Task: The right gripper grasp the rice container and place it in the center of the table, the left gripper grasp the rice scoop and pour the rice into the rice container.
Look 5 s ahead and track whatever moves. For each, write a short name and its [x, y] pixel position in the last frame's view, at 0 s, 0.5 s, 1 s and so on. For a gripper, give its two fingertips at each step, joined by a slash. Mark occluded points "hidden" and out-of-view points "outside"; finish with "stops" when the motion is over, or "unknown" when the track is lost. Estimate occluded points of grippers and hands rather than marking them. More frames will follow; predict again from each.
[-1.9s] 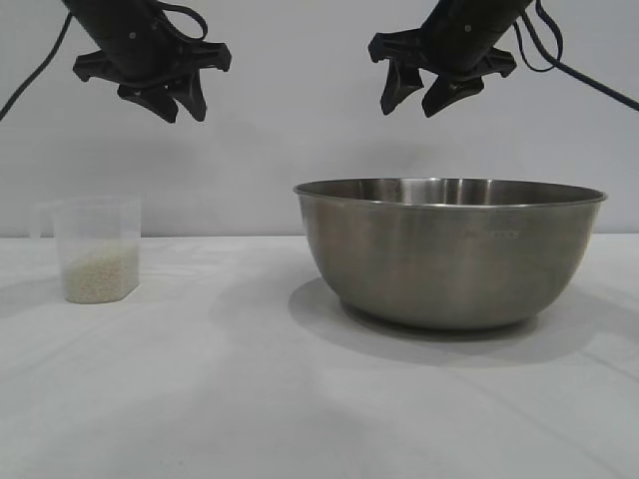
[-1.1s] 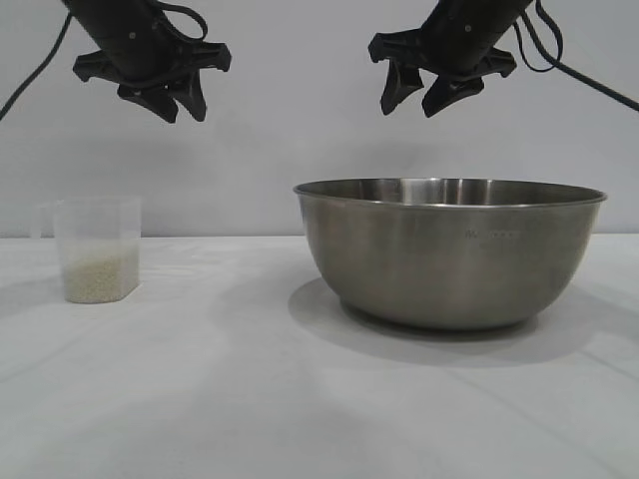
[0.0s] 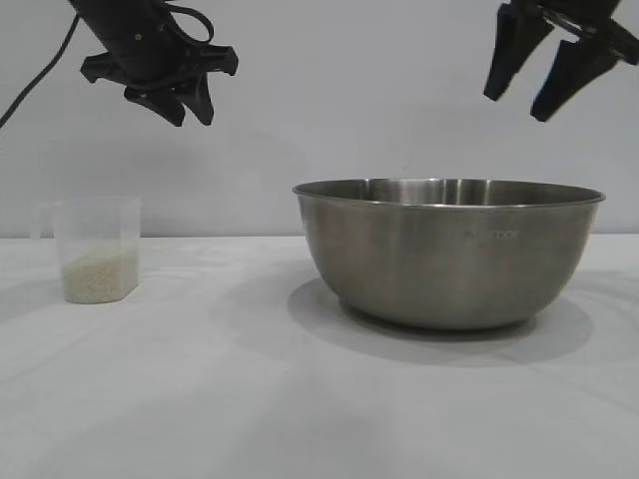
stainless steel bowl: [450, 252] [450, 252] [450, 252] [443, 253] [400, 256] [359, 256] [344, 255] stops
right gripper: [490, 98]/[538, 120] [534, 127]/[580, 142] [543, 206]/[593, 218] [542, 228]/[553, 230] [501, 231]/[515, 233] [453, 224]/[484, 228] [425, 215]/[465, 221] [447, 117]/[493, 125] [526, 93]/[576, 96] outside outside

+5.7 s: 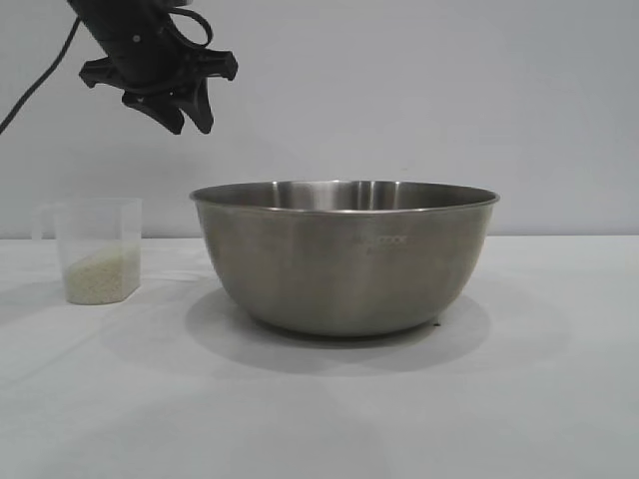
clear plastic measuring cup: [94, 249] [94, 249] [94, 249] [94, 249] [94, 249] [109, 247] [127, 244] [183, 159] [237, 87] [265, 106] [293, 125]
left gripper: [178, 134]/[207, 133] [117, 61]/[151, 60] [34, 78]/[46, 77] [4, 187]/[9, 176] [30, 247]/[44, 241] [72, 239]/[89, 236] [115, 221]/[133, 220] [169, 119]/[187, 117] [225, 36]/[242, 31] [278, 59]/[293, 50] [332, 82]/[344, 70]

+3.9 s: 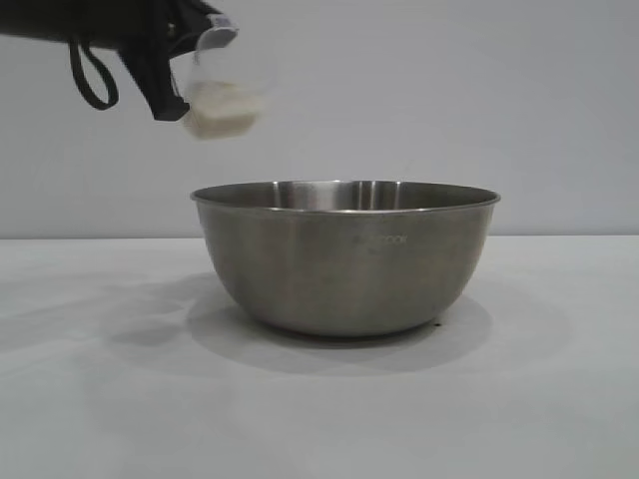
clear plastic measuring cup: [231, 83] [258, 102] [286, 120] [285, 107] [193, 90] [112, 147] [93, 215] [91, 243] [93, 250] [95, 255] [95, 255]
left gripper: [212, 30]/[230, 26] [265, 53]/[281, 45] [319, 77]/[332, 65] [304, 65]/[317, 53] [198, 60]/[211, 56] [115, 121]/[127, 120] [86, 189]/[100, 189] outside outside outside outside

